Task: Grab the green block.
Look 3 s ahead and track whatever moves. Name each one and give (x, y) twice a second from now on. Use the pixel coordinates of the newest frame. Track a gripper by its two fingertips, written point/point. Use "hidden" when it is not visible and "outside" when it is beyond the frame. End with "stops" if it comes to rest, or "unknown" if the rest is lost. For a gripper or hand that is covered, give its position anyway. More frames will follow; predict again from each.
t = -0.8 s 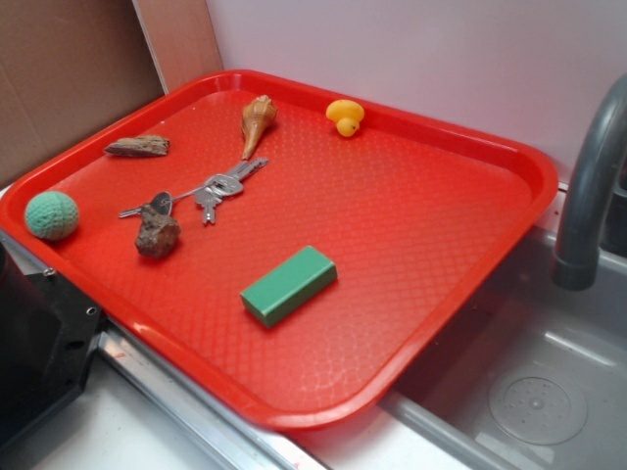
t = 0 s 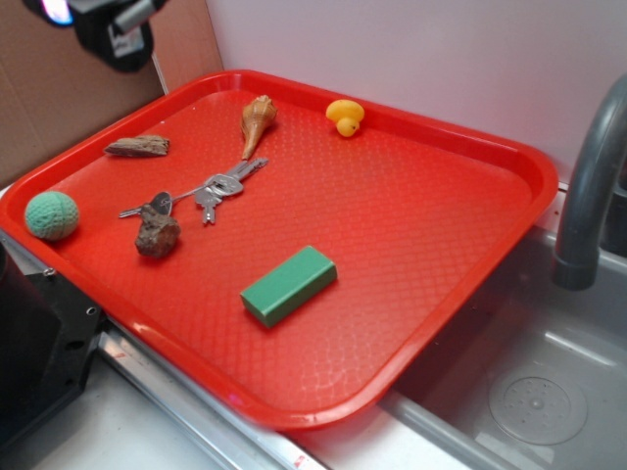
green block: (289, 286) (289, 286) (287, 286) (286, 293) (244, 251) (151, 116) (80, 4)
robot's right gripper: (84, 23)/(134, 51) (195, 144)/(240, 188) (272, 249)/(312, 289) (298, 277)/(329, 333) (286, 267)/(310, 304) (163, 120)/(195, 141) outside

